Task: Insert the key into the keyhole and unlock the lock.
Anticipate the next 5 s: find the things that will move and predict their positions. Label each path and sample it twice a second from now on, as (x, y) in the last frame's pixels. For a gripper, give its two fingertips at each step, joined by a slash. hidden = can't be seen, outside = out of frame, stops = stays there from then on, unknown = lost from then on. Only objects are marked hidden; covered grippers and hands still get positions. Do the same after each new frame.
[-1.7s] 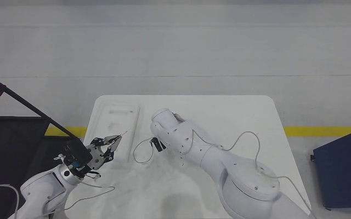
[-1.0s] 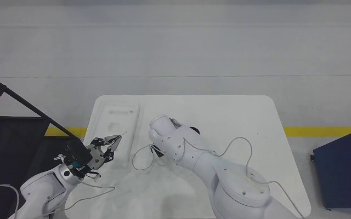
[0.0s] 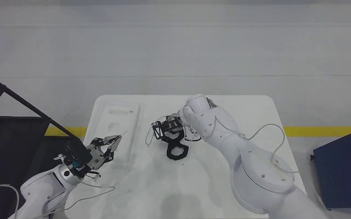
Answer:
black chain lock with silver cylinder: (176, 145) (176, 144) (176, 144) (176, 144) (173, 147) (183, 146) (184, 149) (184, 150) (184, 150) (185, 152) (192, 147)
robot's right gripper: (163, 129)/(163, 128) (172, 124)/(172, 123) (172, 124)/(172, 123) (170, 127)/(170, 126) (168, 129)/(168, 128) (189, 130)/(189, 129) (194, 136)/(194, 135) (195, 136)/(195, 135) (186, 135)/(185, 134) (185, 137)/(184, 136) (196, 133)/(195, 132)

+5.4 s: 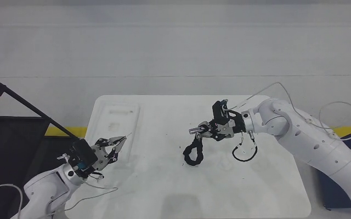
black chain lock with silver cylinder: (195, 146) (195, 146) (195, 147) (197, 152) (196, 154) (194, 156) stops
small metal key: (126, 137) (158, 150) (170, 145) (172, 146) (170, 145) (167, 143) (169, 146) (173, 150) (177, 150) stops
robot's left gripper: (127, 137)/(127, 137) (161, 152)/(161, 152) (173, 144)/(173, 144) (174, 145)/(174, 146) (172, 147)/(172, 147) (168, 145)/(168, 145) (169, 152)/(169, 152) (175, 152)/(175, 152) (179, 151)/(179, 151) stops
robot's right gripper: (197, 133)/(197, 132) (197, 133)/(197, 132) (197, 133)/(197, 132) (199, 138)/(199, 137) (197, 146)/(197, 145) stops

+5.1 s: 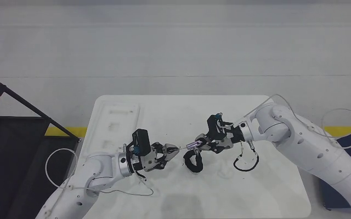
small metal key: (179, 149) (179, 149) (180, 148) (181, 148) (182, 148) (183, 148) (183, 149) (185, 149) (188, 148) stops
robot's left gripper: (180, 150)/(180, 150) (181, 150)/(181, 151) (181, 149)/(181, 150) (182, 149)/(182, 150) (184, 149)/(184, 150) (184, 147)/(184, 148) (183, 149)/(183, 150) (186, 149)/(186, 149) (191, 150)/(191, 150) stops

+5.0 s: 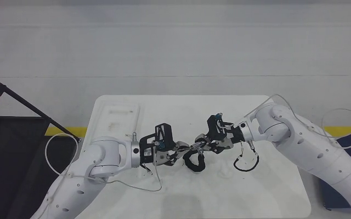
small metal key: (189, 148) (191, 148) (189, 149) (183, 148) (177, 146) (171, 144) (172, 149) (176, 150) stops
robot's left gripper: (191, 150)/(191, 151) (190, 145)/(193, 159) (190, 148)/(191, 154) (188, 149)/(188, 149) (186, 147)/(186, 148) (176, 144)/(176, 144) (177, 150)/(177, 151) (181, 150)/(181, 151) stops

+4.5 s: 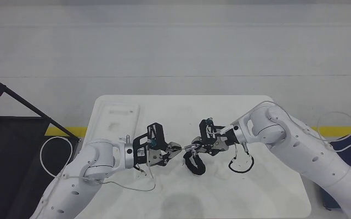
robot's left gripper: (183, 150)/(183, 150) (183, 150)/(183, 151) (184, 149)/(185, 149) (180, 138)/(186, 161) (175, 131)/(184, 171) (171, 130)/(180, 169) (175, 140)/(179, 158) (178, 153)/(178, 153) stops

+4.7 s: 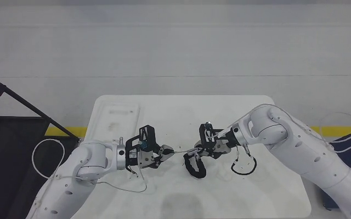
black chain lock with silver cylinder: (195, 163) (195, 163) (195, 163) (195, 163) (196, 163) (196, 164) (195, 164) (193, 163) (192, 164) (191, 164) (192, 153)
small metal key: (178, 152) (178, 152) (178, 153) (178, 153) (179, 153) (179, 154) (179, 154) (180, 154) (180, 154) (179, 155) (183, 138)
robot's left gripper: (175, 153)/(175, 153) (175, 153)/(175, 154) (176, 154)/(176, 155) (176, 154)/(176, 154) (178, 155)/(178, 155) (177, 154)/(177, 154) (177, 154)/(177, 154) (180, 155)/(180, 155) (183, 155)/(183, 155) (176, 139)/(184, 173) (163, 127)/(176, 161)
robot's right gripper: (196, 153)/(196, 152) (197, 151)/(197, 150) (195, 152)/(195, 151) (195, 152)/(195, 151) (194, 153)/(194, 152) (194, 153)/(194, 152) (193, 154)/(193, 153) (191, 154)/(191, 153) (191, 154)/(191, 153) (191, 155)/(191, 154) (196, 137)/(196, 136)

